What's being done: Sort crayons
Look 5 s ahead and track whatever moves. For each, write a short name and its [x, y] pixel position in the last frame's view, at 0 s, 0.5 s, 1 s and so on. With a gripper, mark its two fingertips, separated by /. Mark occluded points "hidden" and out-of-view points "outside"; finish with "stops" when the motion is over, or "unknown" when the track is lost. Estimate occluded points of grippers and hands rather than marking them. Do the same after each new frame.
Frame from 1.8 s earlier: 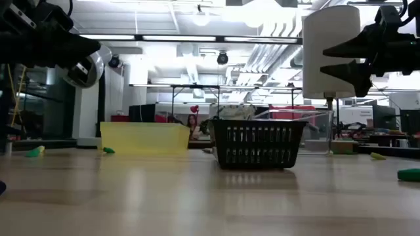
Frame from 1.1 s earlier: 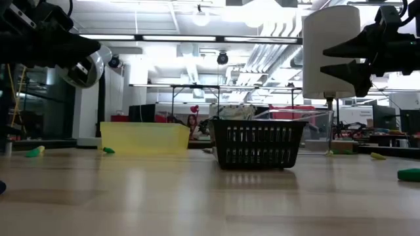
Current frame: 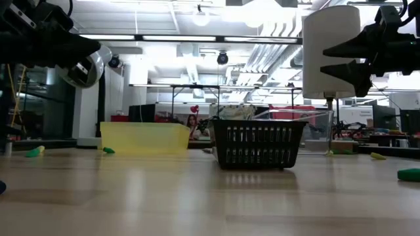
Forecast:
robot's left gripper: [99, 47]/[99, 47] [99, 47]/[99, 47] [99, 47]/[99, 47] [99, 47]/[99, 47] [99, 47]/[99, 47] [99, 47]/[99, 47] [99, 47]/[99, 47] [101, 44]/[101, 44] [109, 50]/[109, 50] stops
robot's right gripper: [323, 55]/[321, 70] [323, 55]/[321, 70] [323, 55]/[321, 70] [323, 55]/[321, 70] [323, 55]/[321, 70] [323, 52]/[321, 67] [323, 47]/[320, 62] [321, 57]/[321, 71] [321, 57]/[321, 71] [331, 18]/[322, 36] [322, 21]/[313, 42]

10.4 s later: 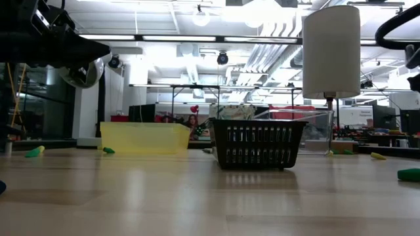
dark crayon: hidden hidden [337, 98] [276, 70] [201, 55] [176, 81] [164, 113] hidden hidden hidden hidden
robot's left gripper: [110, 51]/[110, 51] [110, 51]/[110, 51] [110, 50]/[110, 50] [110, 26]/[110, 26] [136, 28]/[136, 28] outside outside outside outside outside [153, 11]/[149, 5]
robot's right gripper: outside outside [381, 98]/[381, 98] [242, 50]/[242, 50] [192, 42]/[192, 42] [178, 60]/[178, 60] [162, 106]/[162, 106] [159, 115]/[165, 116] [194, 96]/[201, 96] [249, 23]/[249, 35] [244, 8]/[244, 20]

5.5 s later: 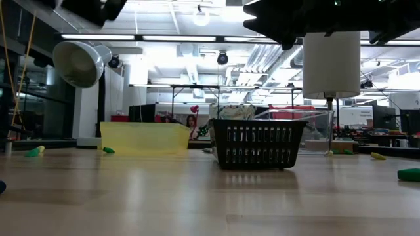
blue crayon: [1, 187] [1, 187] [1, 187] [2, 187] [14, 179] [72, 126] [148, 53] [178, 43] [211, 54] [264, 77] hidden
robot's left gripper: [97, 30]/[54, 16] [64, 148]/[1, 156] [47, 185]/outside [50, 185]/outside [48, 190]/[23, 197] [91, 145]/[91, 145] [189, 19]/[189, 19] [182, 23]/[182, 23] [200, 39]/[200, 39] [268, 61]/[268, 61] [281, 88]/[281, 88]
robot's right gripper: [243, 11]/[243, 23] [243, 11]/[243, 23] [243, 12]/[243, 24] [243, 11]/[243, 24] [243, 17]/[243, 29] [243, 17]/[243, 29] [244, 16]/[243, 29] [244, 19]/[243, 31] outside/[245, 6] outside outside

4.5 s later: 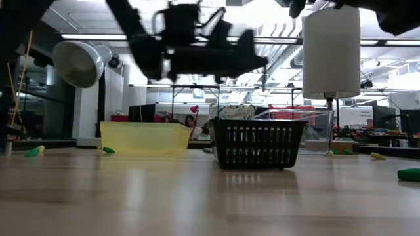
robot's left gripper: [268, 61]/[268, 61] [281, 88]/[281, 88] [274, 84]/[281, 83] [226, 42]/[230, 35] outside outside outside stops
robot's right gripper: outside outside outside outside outside outside/[258, 3] outside/[258, 9] [253, 13]/[255, 24] [251, 21]/[254, 32] [254, 7]/[251, 21] [254, 8]/[251, 22]

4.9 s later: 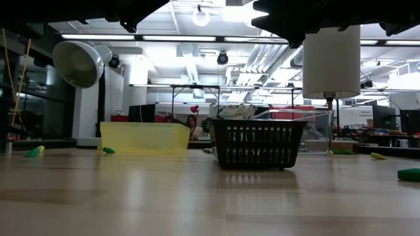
grey crayon: [214, 151] [214, 151] [214, 151] [214, 151] [214, 151] [214, 151] [214, 151] [214, 151] hidden hidden [227, 107]
robot's right gripper: [254, 8]/[251, 22] [253, 9]/[251, 23] [226, 81]/[234, 84] [213, 133]/[222, 132] [216, 147]/[223, 146] [214, 146]/[223, 145] [212, 153]/[222, 152] [215, 156]/[223, 154] [216, 156]/[216, 156] [200, 128]/[200, 128] [224, 94]/[224, 94]

